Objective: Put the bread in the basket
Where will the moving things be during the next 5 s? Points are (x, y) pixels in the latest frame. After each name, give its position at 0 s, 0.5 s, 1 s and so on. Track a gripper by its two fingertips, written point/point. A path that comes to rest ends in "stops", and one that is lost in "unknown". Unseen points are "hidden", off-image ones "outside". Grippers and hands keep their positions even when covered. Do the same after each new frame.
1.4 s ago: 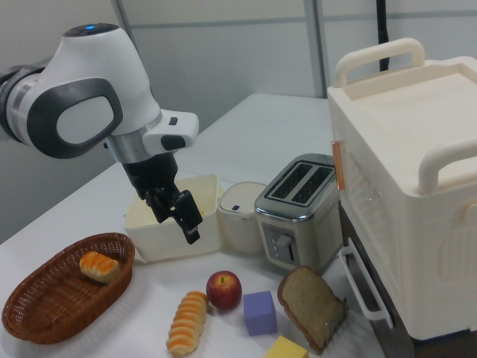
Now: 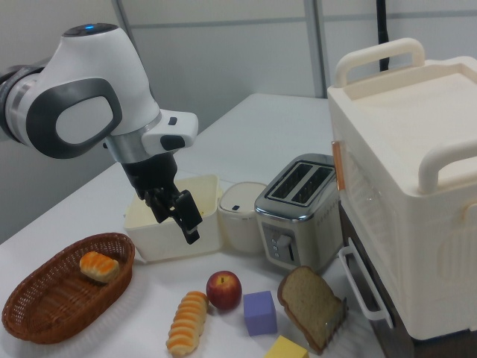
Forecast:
gripper: (194, 240)/(166, 221) (185, 246)/(157, 229) (171, 264)/(141, 253) (169, 284)/(135, 280) (189, 300)/(154, 298) (196, 319)/(160, 318) (203, 325)/(168, 326) (213, 308)/(180, 308) (211, 321)/(178, 320) (210, 321)/(177, 320) (208, 316)/(175, 316)

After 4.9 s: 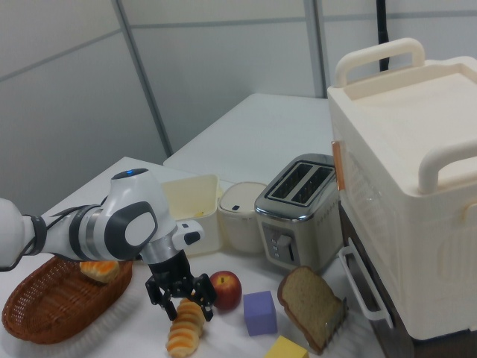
long ridged bread roll: (186, 326) (186, 326) (186, 326) (185, 324) (181, 316) (176, 308) (161, 297) (116, 275) (71, 254) (51, 264) (47, 277)
gripper: (209, 318)/(176, 318) (204, 316)/(171, 316) (200, 317)/(168, 317) (201, 327)/(171, 327) (193, 328)/(183, 328) (189, 323)/(184, 323) (168, 296)/(163, 296) (115, 254)/(110, 254) (73, 253)/(68, 254) (46, 269)/(40, 271) (48, 274)/(43, 275)

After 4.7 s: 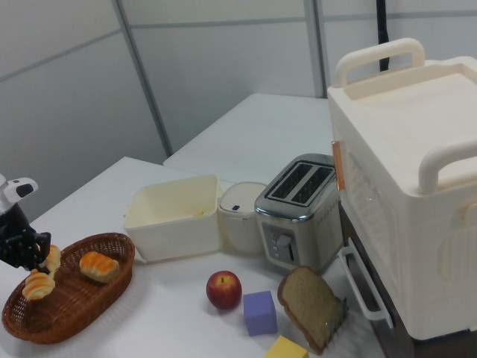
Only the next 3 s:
long ridged bread roll: (43, 272) (51, 282) (59, 293) (67, 302) stops
gripper: (45, 275)/(40, 276) (46, 276)/(41, 278) (54, 274)/(29, 282) (61, 264)/(28, 273) (87, 226)/(56, 228) (150, 227)/(124, 218) (178, 237)/(153, 222)

